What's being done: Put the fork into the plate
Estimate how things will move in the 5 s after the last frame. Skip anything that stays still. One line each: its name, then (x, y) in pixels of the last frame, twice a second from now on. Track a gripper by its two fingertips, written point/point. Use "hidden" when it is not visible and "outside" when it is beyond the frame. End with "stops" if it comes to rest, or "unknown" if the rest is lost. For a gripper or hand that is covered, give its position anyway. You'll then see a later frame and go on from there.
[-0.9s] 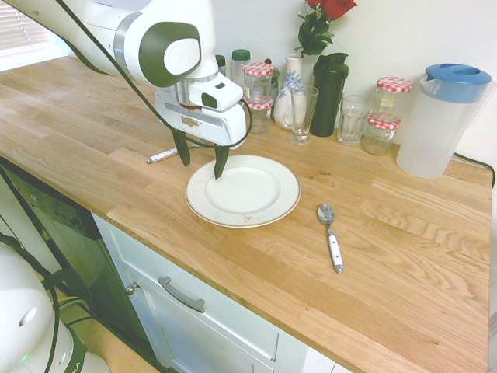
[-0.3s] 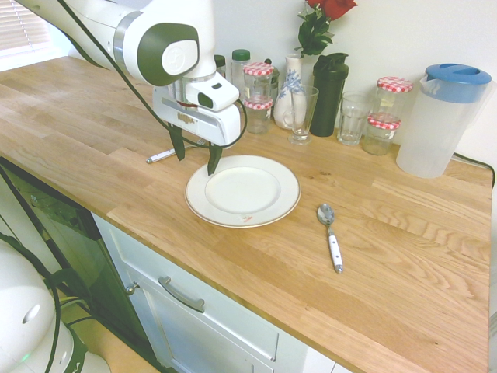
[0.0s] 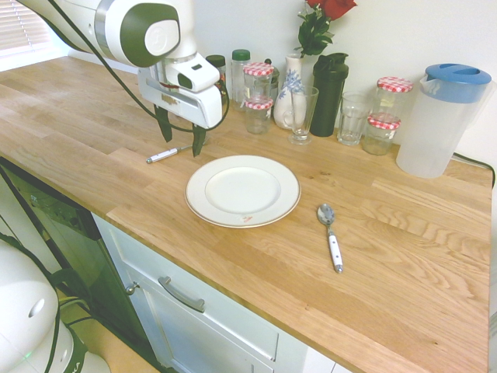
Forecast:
white-handled fork: (178, 150) (178, 150) (178, 150) (178, 150) (178, 150) (178, 151) (182, 146) (188, 142) (209, 159) (225, 173) (234, 182)
gripper: (199, 156)/(173, 142) (173, 139)/(151, 126) (172, 147)/(155, 134) (177, 154)/(162, 140) (177, 158)/(164, 146) (174, 154)/(169, 150) (172, 151)/(172, 151) (184, 142)/(183, 142) (203, 162)/(202, 161) (218, 177)/(217, 176) (225, 186)/(225, 186)

